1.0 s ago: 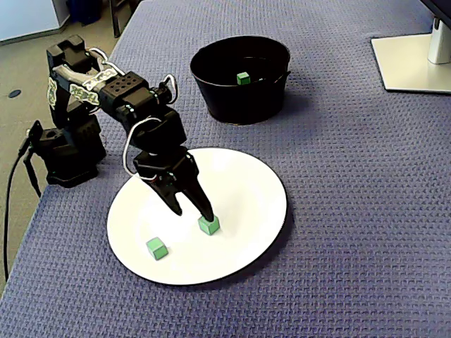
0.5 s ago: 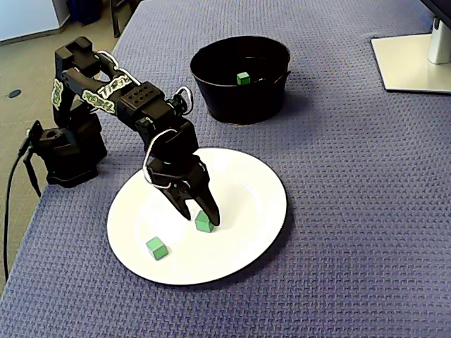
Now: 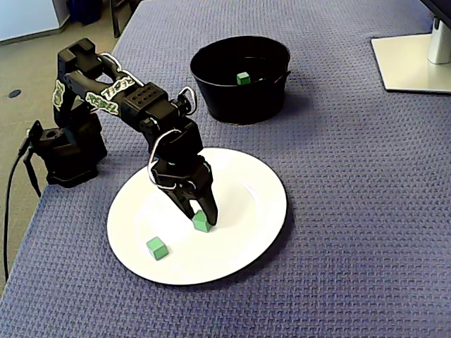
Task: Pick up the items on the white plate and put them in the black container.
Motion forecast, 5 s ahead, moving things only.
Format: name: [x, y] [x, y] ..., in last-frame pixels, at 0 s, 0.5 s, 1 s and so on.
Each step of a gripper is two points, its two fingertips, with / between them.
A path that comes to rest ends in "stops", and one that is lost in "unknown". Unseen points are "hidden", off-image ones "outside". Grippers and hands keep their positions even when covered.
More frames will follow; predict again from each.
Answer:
small green cube: [202, 221] [198, 216] [216, 101] [224, 42] [230, 73] hidden hidden hidden hidden hidden hidden
gripper: [195, 221]/[201, 224] [195, 220]/[197, 221] [213, 113]/[216, 112] [223, 56]/[224, 55] [229, 81]/[230, 79] [212, 39]/[225, 23] [143, 143]/[159, 142] [138, 206]/[142, 227] [142, 233]/[149, 253] [149, 235]/[158, 256] [154, 237]/[161, 251]

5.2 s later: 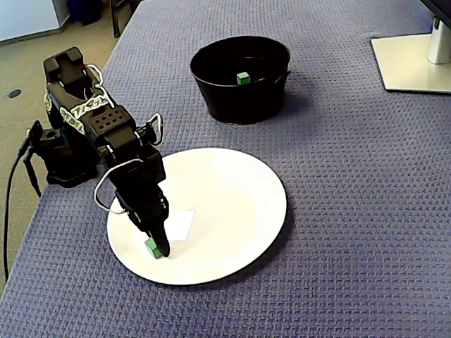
small green cube: [156, 247] [146, 245] [162, 117] [222, 18] [235, 64] hidden hidden hidden hidden hidden hidden
gripper: [154, 237]/[158, 245] [145, 237]/[146, 239] [161, 144]/[163, 144] outside [235, 85]/[236, 83] [228, 75]/[238, 61] [160, 46]/[165, 34] [152, 140]/[156, 130] [144, 158]/[145, 150] stops

